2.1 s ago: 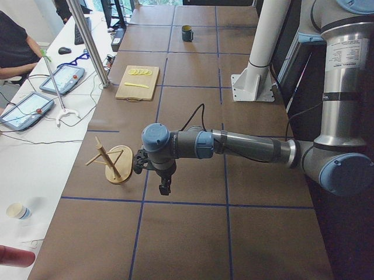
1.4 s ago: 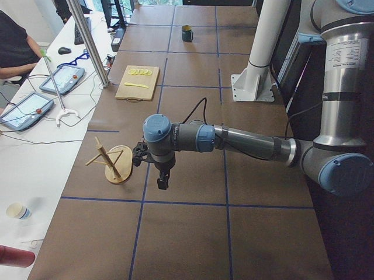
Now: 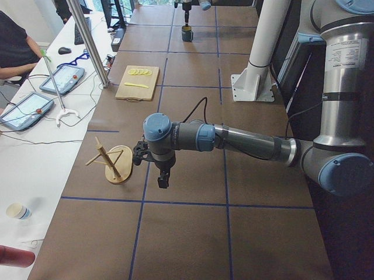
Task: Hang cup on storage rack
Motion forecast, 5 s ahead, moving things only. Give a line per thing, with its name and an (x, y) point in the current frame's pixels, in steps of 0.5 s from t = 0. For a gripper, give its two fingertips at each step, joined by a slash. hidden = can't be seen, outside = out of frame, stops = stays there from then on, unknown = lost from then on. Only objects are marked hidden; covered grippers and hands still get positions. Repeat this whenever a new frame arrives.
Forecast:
dark teal cup with yellow interior: (187, 33) (184, 36) (180, 39) (178, 44) (179, 63) (181, 72) (184, 78) stops
robot's left gripper: (166, 186)/(171, 166) (166, 185)/(171, 165) (166, 185)/(171, 165) (165, 188)/(171, 169) (164, 190)/(171, 171) (163, 189)/(170, 170) (163, 189)/(170, 169) (163, 189)/(170, 169) (161, 186)/(170, 167) (161, 157)/(175, 145) (168, 116)/(182, 108)
robot's right gripper: (188, 26)/(188, 23) (188, 30)/(188, 27) (186, 32)/(186, 31) (177, 41)/(177, 40) (179, 60)/(179, 60) (183, 69)/(183, 69) (185, 73)/(186, 72) (186, 74)/(186, 74) (185, 75)/(186, 72) (175, 55)/(179, 51) (169, 33)/(173, 29)

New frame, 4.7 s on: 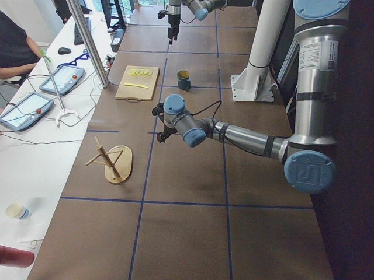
dark teal cup with yellow interior: (184, 80) (184, 80) (184, 80) (184, 80) (184, 80) (184, 80) (184, 80) (184, 80) (177, 79) (155, 78) (133, 77)
robot's left gripper: (164, 140)/(178, 131) (175, 102)/(188, 95) (187, 85)/(199, 80) (191, 80)/(201, 75) (185, 81)/(194, 76) (184, 84)/(193, 78) (185, 86)/(193, 81) (186, 86)/(191, 84) (187, 85)/(189, 84) (174, 78)/(175, 75) (149, 70)/(148, 67)
robot's right gripper: (172, 44)/(176, 40) (169, 28)/(172, 24) stops

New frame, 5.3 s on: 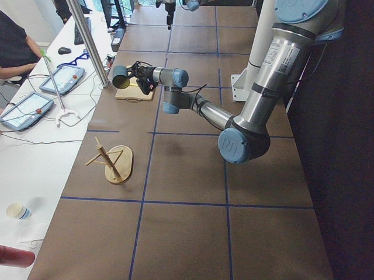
dark teal cup with yellow interior: (121, 77) (113, 96) (104, 115) (100, 128) (100, 134) (100, 138) (99, 142) stops
robot's left gripper: (131, 74)/(129, 71) (112, 102)/(109, 100) (106, 116)/(103, 115) (108, 122)/(104, 121) (109, 129)/(105, 129) (109, 133)/(106, 132) (115, 132)/(104, 129) (132, 140)/(125, 126) (138, 159)/(141, 141) (134, 184)/(142, 167) (139, 205)/(147, 186)
robot's right gripper: (170, 29)/(172, 24) (171, 30)/(172, 25) (171, 31)/(173, 26) (171, 33)/(172, 28) (171, 33)/(172, 28) (171, 33)/(172, 28) (171, 33)/(172, 28) (171, 33)/(172, 28) (171, 27)/(172, 22) (176, 19)/(176, 14) (179, 16)/(180, 11)

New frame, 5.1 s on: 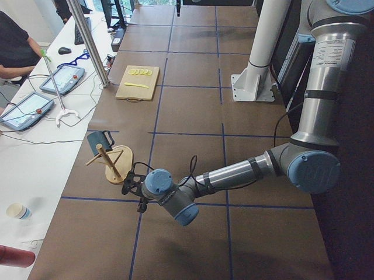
robot's left gripper: (141, 205)/(147, 186) (139, 211)/(146, 191) (143, 192)/(148, 172) (156, 192)/(161, 173) (169, 202)/(175, 182) (175, 203)/(181, 183) (174, 202)/(180, 182) (175, 203)/(181, 183) (174, 202)/(181, 182) (174, 201)/(181, 182) (173, 199)/(180, 179)
robot's right gripper: (180, 16)/(180, 11) (181, 14)/(182, 9) (184, 12)/(184, 7) (184, 12)/(184, 7) (183, 12)/(184, 7) (184, 13)/(184, 8) (182, 12)/(182, 7) (183, 10)/(183, 6) (183, 10)/(183, 6) stops

